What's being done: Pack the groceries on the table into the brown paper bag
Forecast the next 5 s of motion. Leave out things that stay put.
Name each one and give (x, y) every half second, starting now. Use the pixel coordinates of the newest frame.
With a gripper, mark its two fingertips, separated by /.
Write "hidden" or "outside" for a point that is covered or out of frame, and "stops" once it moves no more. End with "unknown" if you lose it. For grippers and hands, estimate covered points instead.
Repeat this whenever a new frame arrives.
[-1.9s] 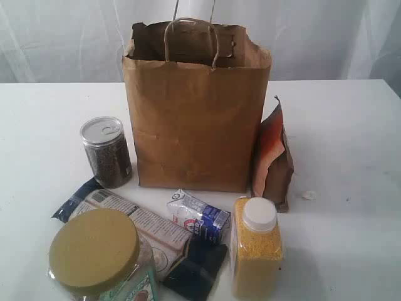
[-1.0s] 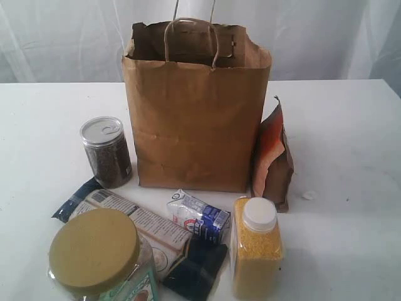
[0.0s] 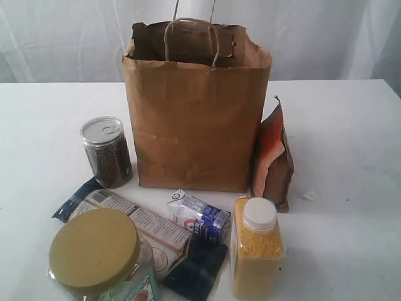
yellow grain bottle with white cap: (256, 248) (256, 248) (256, 248) (256, 248) (260, 255) (256, 242) (209, 158) (115, 49) hidden (221, 21) (221, 49)
robot's right gripper: outside (337, 186)/(337, 186) (255, 182)/(268, 180) (240, 210)/(294, 196) (228, 239)/(280, 227) (244, 248)/(283, 240) (194, 145)/(237, 146) outside/(140, 2) outside outside (195, 30)/(226, 12)

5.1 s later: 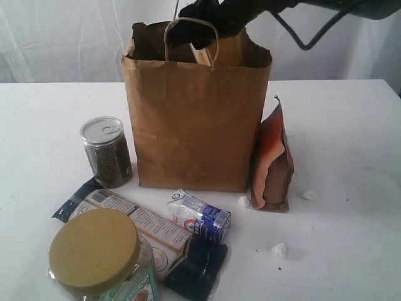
robot's right gripper: (193, 33)/(223, 16) (198, 51)/(228, 35) (203, 52)/(237, 33) (238, 31)/(274, 13) (312, 8)/(313, 7) (337, 28)/(337, 28) outside outside outside outside outside

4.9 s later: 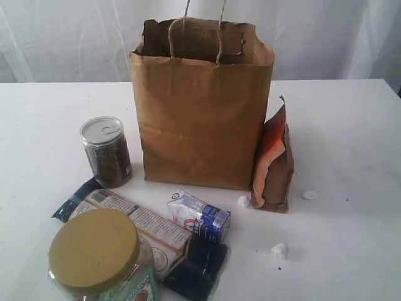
robot's left gripper: outside outside outside outside outside outside outside (9, 73)/(11, 73) (102, 64)/(105, 66) (111, 41)/(135, 61) (120, 73)/(139, 101)

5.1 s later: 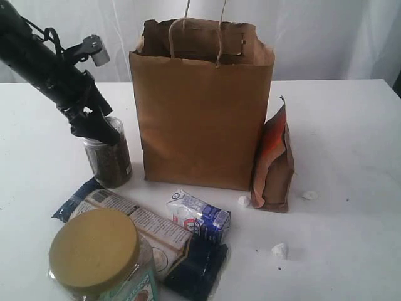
dark can with silver lid: (107, 152) (107, 152) (108, 150) (107, 149) (103, 148) (99, 143) (94, 122) (81, 77) hidden (133, 1) (149, 12)
robot's left gripper: (118, 77)/(137, 106) (112, 95)/(132, 124) (107, 102)/(136, 122) (112, 91)/(145, 104) (113, 96)/(140, 108) (111, 80)/(136, 95) (104, 65)/(129, 82) outside outside outside outside

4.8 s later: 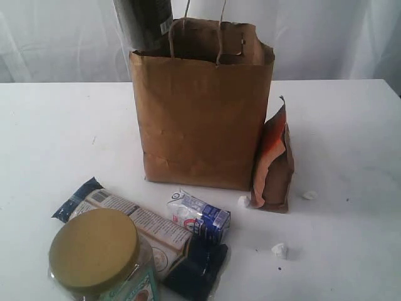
dark can with silver lid: (143, 14) (159, 9) (164, 14) (163, 16) (163, 17) (157, 20) (154, 28) (155, 39) hidden hidden hidden
robot's left gripper: outside outside outside outside outside outside outside outside outside/(213, 0) outside outside

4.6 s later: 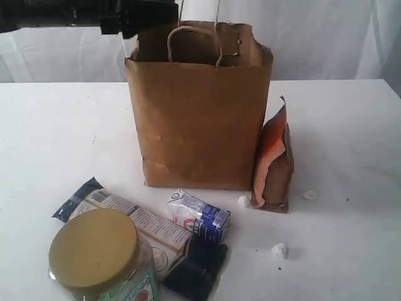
robot's left gripper: outside outside outside outside outside (40, 45)/(42, 47) (34, 116)/(36, 126) (53, 84)/(65, 168) (79, 91)/(85, 169) (121, 96)/(120, 189) (121, 102)/(134, 174)

